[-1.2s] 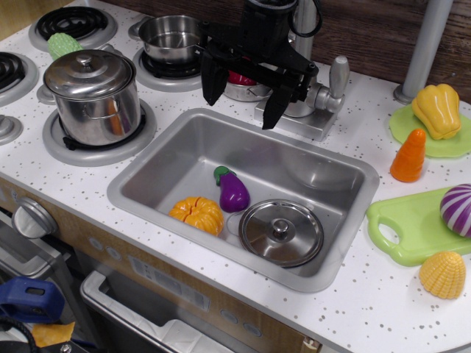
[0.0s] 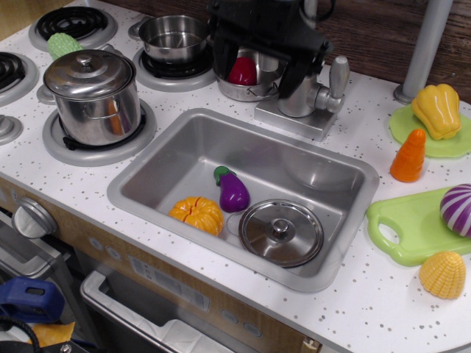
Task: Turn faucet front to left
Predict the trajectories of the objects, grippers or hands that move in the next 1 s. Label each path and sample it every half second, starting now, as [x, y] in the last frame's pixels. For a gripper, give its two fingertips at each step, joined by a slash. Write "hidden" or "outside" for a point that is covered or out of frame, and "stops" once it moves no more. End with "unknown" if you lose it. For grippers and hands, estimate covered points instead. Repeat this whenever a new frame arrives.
gray faucet spout: [297, 20] [287, 19] [280, 15]
black robot gripper: [222, 78]/[283, 98] [228, 58]/[271, 71] [222, 44]/[249, 52]

